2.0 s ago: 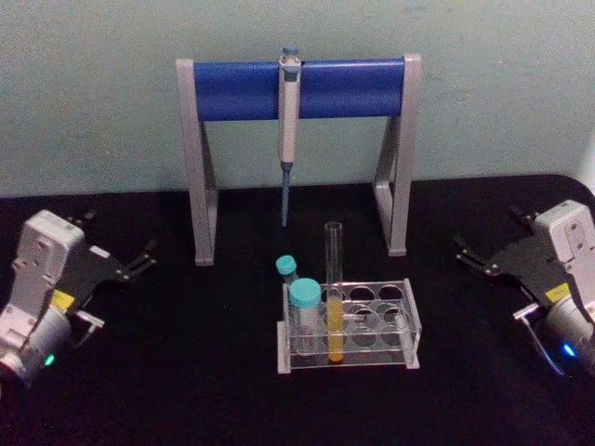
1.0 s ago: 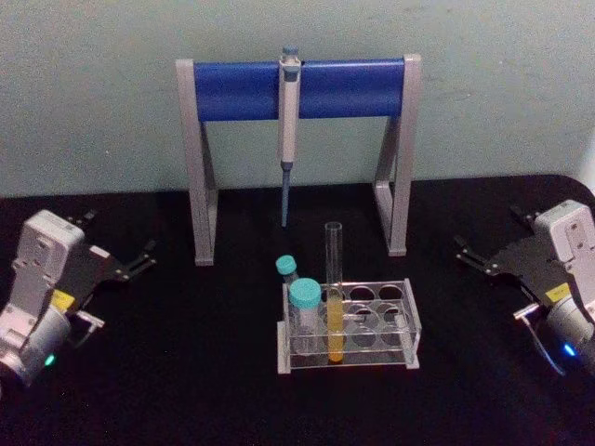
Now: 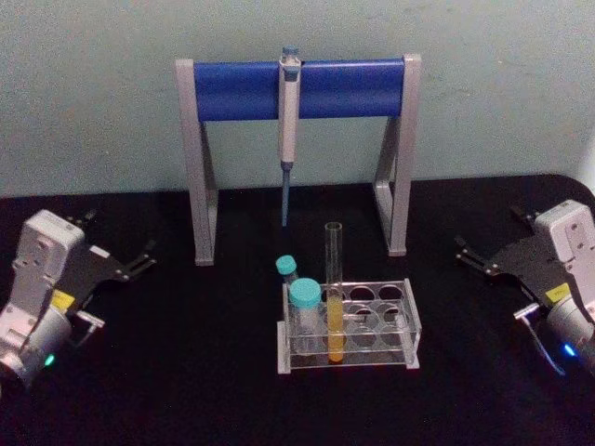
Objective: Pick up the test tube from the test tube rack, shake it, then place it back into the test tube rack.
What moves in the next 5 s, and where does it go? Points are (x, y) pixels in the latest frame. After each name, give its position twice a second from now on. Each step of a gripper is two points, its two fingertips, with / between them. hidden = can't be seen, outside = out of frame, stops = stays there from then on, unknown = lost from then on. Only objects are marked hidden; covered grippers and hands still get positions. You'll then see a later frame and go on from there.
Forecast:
robot's right gripper: (461, 238)/(515, 209) (461, 238)/(515, 209) (461, 238)/(515, 209) (460, 246)/(513, 216) (428, 269)/(479, 238) (372, 288)/(419, 256) (342, 281)/(386, 251) (322, 273)/(364, 242) (312, 274)/(354, 243) (312, 274)/(353, 243) (321, 266)/(344, 248)

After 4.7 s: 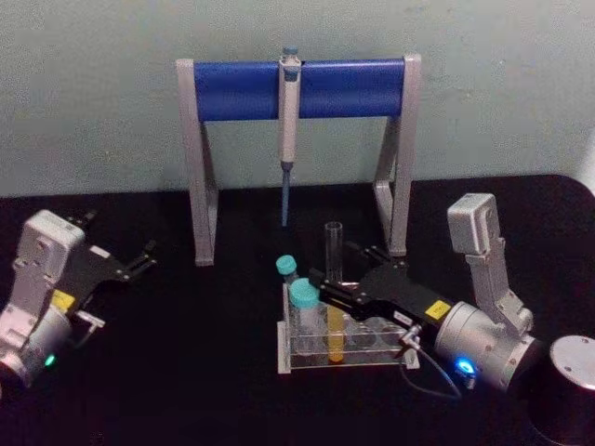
glass test tube with orange liquid: (335, 292) (339, 291) (341, 291) (341, 291) (336, 291) (331, 273) (337, 237) (347, 203) (365, 197) (368, 207) (337, 223)
robot's right gripper: (314, 271)/(350, 245) (326, 263)/(341, 252) (329, 261)/(339, 254) (329, 262)/(339, 254) (322, 264)/(332, 256) (316, 251)/(327, 242) (319, 211)/(330, 201) (332, 177)/(344, 168) (352, 169)/(364, 160) (379, 189)/(391, 180) (324, 195)/(335, 186)

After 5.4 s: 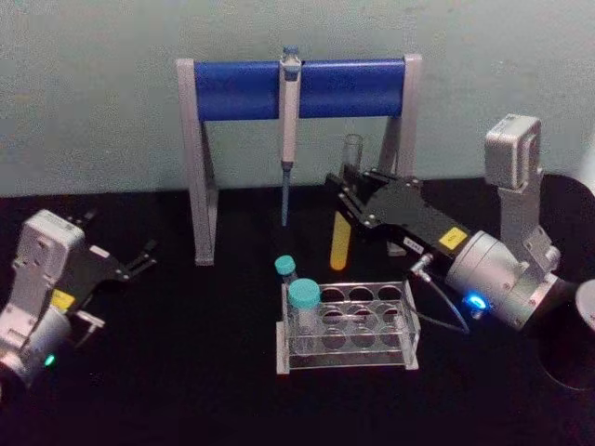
glass test tube with orange liquid: (346, 203) (361, 196) (394, 203) (374, 241) (366, 220) (363, 207) (370, 206) (398, 213) (369, 238) (346, 215) (378, 203)
robot's right gripper: (335, 175)/(346, 166) (350, 169)/(362, 161) (382, 175)/(395, 167) (362, 212)/(374, 204) (335, 191)/(346, 183) (357, 181)/(368, 173) (359, 178)/(371, 171) (388, 181)/(400, 173) (363, 216)/(375, 207) (335, 188)/(346, 179) (368, 176)/(380, 168)

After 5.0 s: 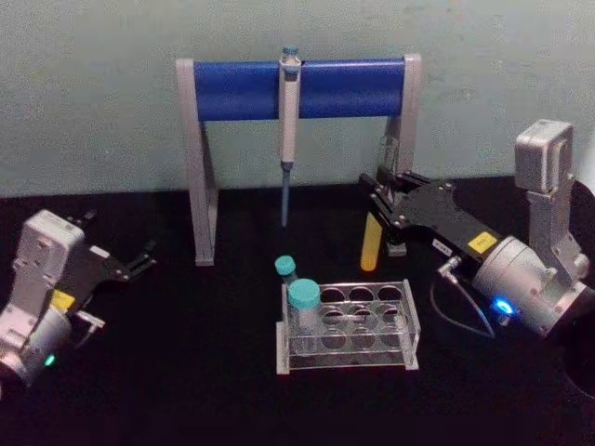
glass test tube with orange liquid: (378, 203) (380, 201) (380, 200) (373, 212) (355, 246) (347, 266) (343, 265) (339, 268) (338, 279) (338, 291) (337, 297)
robot's right gripper: (368, 176)/(380, 168) (370, 173)/(382, 165) (369, 172)/(381, 164) (362, 182)/(373, 172) (341, 220)/(350, 209) (333, 243)/(342, 231) (331, 240)/(340, 229) (326, 242)/(335, 231) (324, 257)/(333, 247) (325, 267)/(334, 257) (323, 274)/(332, 264)

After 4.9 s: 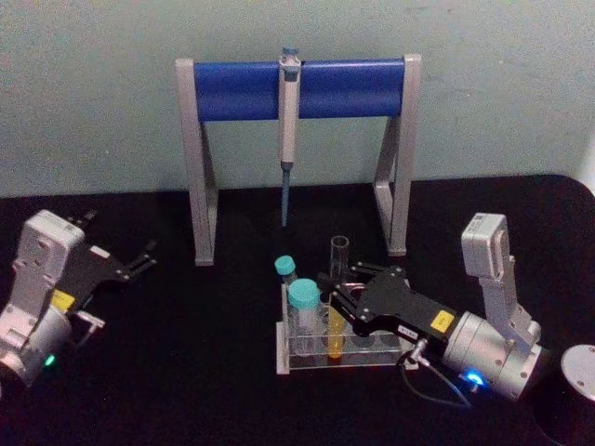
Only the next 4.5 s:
robot's right gripper: (324, 273)/(333, 263) (323, 273)/(332, 264) (315, 279)/(335, 257) (308, 289)/(344, 249) (308, 289)/(344, 248) (320, 233)/(363, 187) (423, 194)/(484, 168) (442, 258)/(500, 243) (435, 290)/(489, 277) (434, 290)/(487, 276)

